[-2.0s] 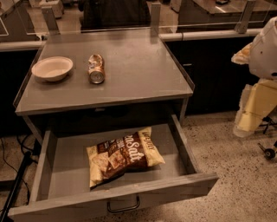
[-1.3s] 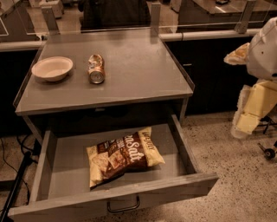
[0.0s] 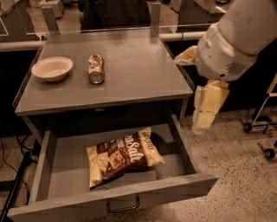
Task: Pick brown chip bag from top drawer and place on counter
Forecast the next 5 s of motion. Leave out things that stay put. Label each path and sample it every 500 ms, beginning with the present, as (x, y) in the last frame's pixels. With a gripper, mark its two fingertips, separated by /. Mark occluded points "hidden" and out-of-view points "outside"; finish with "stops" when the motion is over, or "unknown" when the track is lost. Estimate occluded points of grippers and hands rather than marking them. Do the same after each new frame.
robot gripper: (198, 131)/(176, 61) (188, 133)/(167, 68) (176, 140)/(155, 78) (167, 142)/(147, 84) (160, 147)/(141, 91) (155, 152)/(136, 101) (147, 160)/(129, 111) (141, 162)/(125, 115) (137, 167)/(122, 122) (136, 172)/(122, 127) (137, 173)/(124, 130)

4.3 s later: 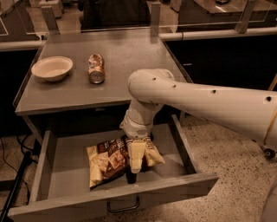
brown chip bag: (123, 156) (123, 156) (123, 156) (122, 157) (121, 160) (120, 162) (119, 162) (120, 161) (123, 157) (135, 150) (143, 142)
robot gripper: (135, 171)/(121, 127) (137, 173)/(123, 129) (138, 175)/(125, 131) (139, 174)/(127, 134) (136, 169)/(128, 140) (134, 164)/(129, 145) (133, 161)/(129, 145) (133, 159)/(129, 144) (136, 154)/(133, 138) (148, 148)/(146, 131) (157, 140)/(154, 122)

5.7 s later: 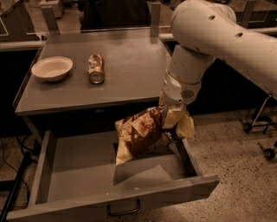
brown chip bag: (152, 131) (159, 120) (165, 109) (180, 88) (186, 74) (181, 67) (176, 61) (173, 57) (169, 54) (160, 54) (154, 60)
robot gripper: (166, 128)/(164, 109) (173, 117)/(170, 98) (179, 107)/(177, 87) (194, 86)/(192, 66) (200, 73)/(199, 51) (193, 67)/(192, 48) (186, 61)/(186, 45) (182, 57)/(182, 42) (177, 54)/(177, 39) (167, 55)/(168, 39) (161, 60)/(162, 45)

